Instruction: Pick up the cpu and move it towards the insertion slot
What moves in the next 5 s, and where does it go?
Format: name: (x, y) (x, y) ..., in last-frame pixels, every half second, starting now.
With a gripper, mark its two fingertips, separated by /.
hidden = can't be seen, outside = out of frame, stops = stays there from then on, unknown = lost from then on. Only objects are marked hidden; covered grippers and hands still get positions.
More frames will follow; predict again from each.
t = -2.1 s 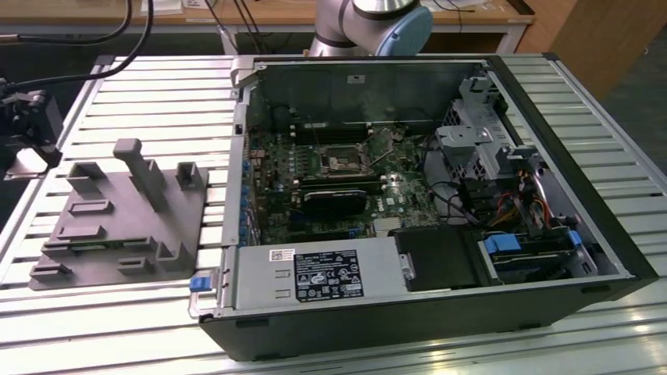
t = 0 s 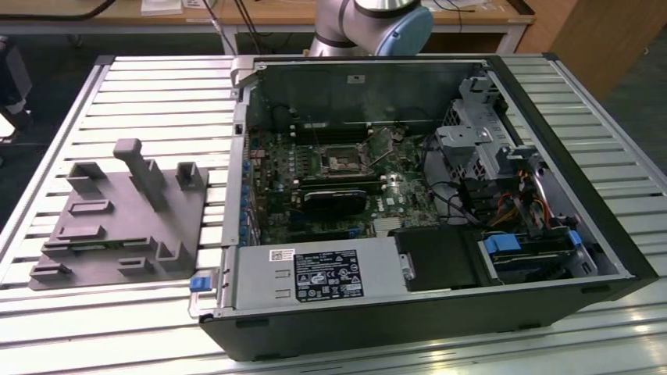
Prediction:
silver square CPU: (0, 127) hidden hidden (3, 105) (20, 105) (39, 104) (63, 104) (87, 103) (110, 101) (126, 97) (143, 93)
gripper: (24, 127)/outside (11, 111)/outside (11, 105)/outside (31, 105)/outside (50, 104)/(5, 106) (70, 104)/(25, 105) (93, 104)/(49, 105) (116, 103)/(72, 105) (138, 102)/(95, 104) (159, 100)/(117, 101) (176, 96)/(135, 97)

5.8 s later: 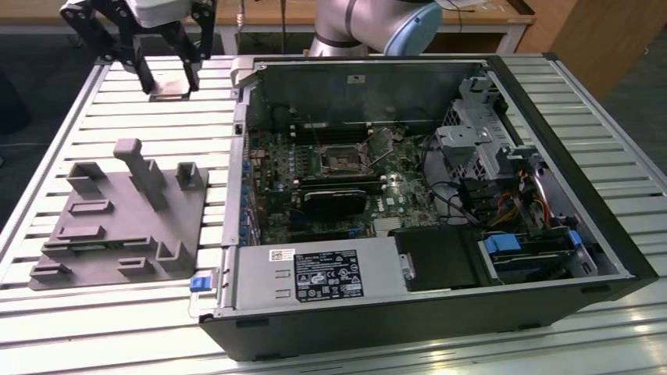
silver square CPU: (170, 86) (187, 83) (205, 81) (223, 78) (240, 75) (257, 73) (276, 71) (292, 70) (304, 69) (313, 68) (320, 67)
gripper: (194, 87)/(155, 88) (211, 84)/(173, 85) (228, 81)/(191, 82) (245, 79)/(208, 80) (261, 76)/(225, 77) (278, 74)/(243, 75) (295, 74)/(261, 75) (311, 72)/(277, 73) (322, 70)/(289, 71) (330, 69)/(297, 70) (336, 69)/(303, 70)

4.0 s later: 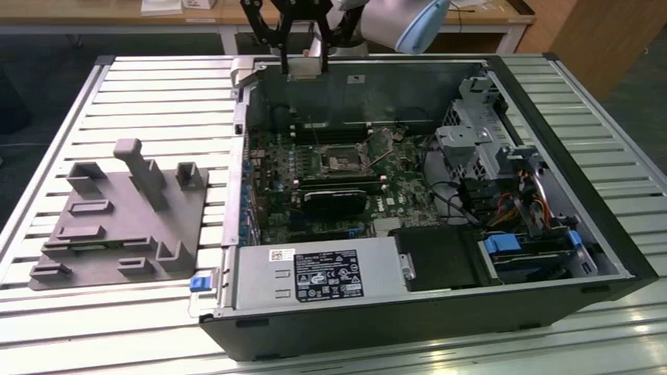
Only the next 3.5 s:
silver square CPU: (304, 69) (313, 68) (320, 67) (329, 67) (338, 68) (348, 68) (353, 68) (355, 68)
gripper: (322, 70)/(289, 71) (330, 69)/(297, 70) (336, 69)/(303, 70) (345, 69)/(313, 70) (354, 69)/(322, 70) (364, 69)/(332, 70) (371, 69)/(339, 70) (371, 69)/(339, 70)

